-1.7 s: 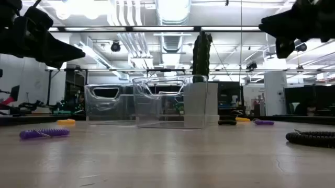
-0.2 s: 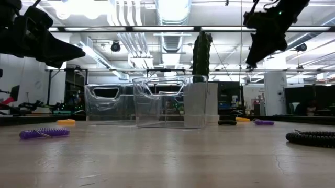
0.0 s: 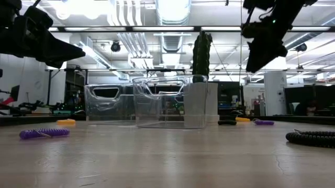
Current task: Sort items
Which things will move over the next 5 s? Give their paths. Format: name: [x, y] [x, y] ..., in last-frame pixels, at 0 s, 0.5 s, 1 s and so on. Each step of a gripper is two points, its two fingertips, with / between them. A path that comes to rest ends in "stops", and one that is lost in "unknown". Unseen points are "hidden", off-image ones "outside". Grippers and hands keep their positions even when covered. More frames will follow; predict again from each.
purple coil keychain: [264, 123] [264, 123] [264, 123] [264, 123] [266, 123] [270, 121] [276, 116] [299, 67] hidden hidden hidden
robot's right gripper: [247, 72]/[252, 74] [255, 96]/[263, 96] [265, 114]/[273, 112] [260, 119]/[269, 117] [269, 128]/[279, 125] [276, 127]/[279, 127] [279, 113]/[279, 113] [289, 69]/[289, 70] outside outside outside

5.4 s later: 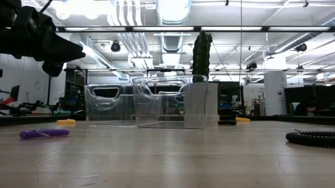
robot's left gripper: [83, 59]/[81, 54] [83, 57]/[82, 52] [84, 55]/[83, 50] [85, 46]/[84, 39] [96, 11]/[94, 4] [65, 39]/[66, 31] [34, 73]/[35, 66] [27, 106]/[30, 103] [49, 106]/[53, 102] [51, 110]/[56, 107] [45, 115]/[50, 112]
robot's right gripper: outside outside/[277, 8] [267, 11]/[268, 17] [273, 26]/[273, 32] [275, 19]/[272, 27] [276, 23]/[273, 31] stops

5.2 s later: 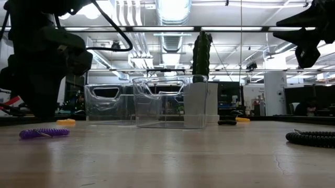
purple coil keychain: [44, 134] [44, 134] [44, 134] [45, 133] [52, 124] [92, 82] [155, 31] [187, 16] [199, 8] [203, 6] [208, 4]
robot's left gripper: [44, 116]/[49, 112] [41, 121]/[47, 118] [28, 144]/[34, 143] [21, 157]/[25, 157] [32, 141]/[32, 141] [94, 67]/[94, 67] [155, 29]/[155, 29] [180, 15]/[180, 15] [192, 6]/[192, 6] [194, 6]/[194, 6] [200, 4]/[200, 4]
robot's right gripper: [276, 26]/[273, 34] [276, 26]/[273, 34] [276, 26]/[273, 34] [276, 26]/[273, 34] [276, 26]/[273, 34] [277, 24]/[274, 32] [275, 0]/[271, 13] outside outside/[228, 8] outside/[221, 9] outside/[217, 12]

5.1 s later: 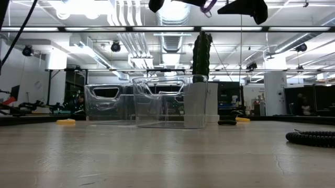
purple coil keychain: [208, 4] [209, 6] [210, 7] [210, 7] [210, 7] [211, 10] [221, 16] [262, 25] hidden hidden hidden
robot's left gripper: [200, 3]/[200, 3] [200, 3]/[200, 3] [200, 3]/[201, 2] [199, 3]/[201, 2] [200, 3]/[201, 2] [199, 8]/[200, 6] [188, 7]/[194, 2] [157, 6]/[161, 2] [136, 28]/[141, 24] [132, 28]/[137, 24] [131, 31]/[136, 28]
robot's right gripper: outside/[217, 12] [211, 4]/[214, 10] [213, 7]/[213, 7] [213, 7]/[213, 8] [213, 8]/[213, 8] [213, 9]/[214, 10] [221, 21]/[221, 22] [256, 28]/[256, 29] outside outside outside

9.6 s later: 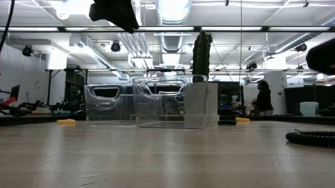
robot's left gripper: [132, 31]/[136, 27] [131, 32]/[136, 29] [127, 42]/[131, 39] [129, 40]/[132, 38] [135, 17]/[138, 12] [111, 13]/[112, 7] [107, 17]/[109, 11] stops
robot's right gripper: outside outside outside outside outside outside outside outside outside outside [258, 8]/[260, 11]

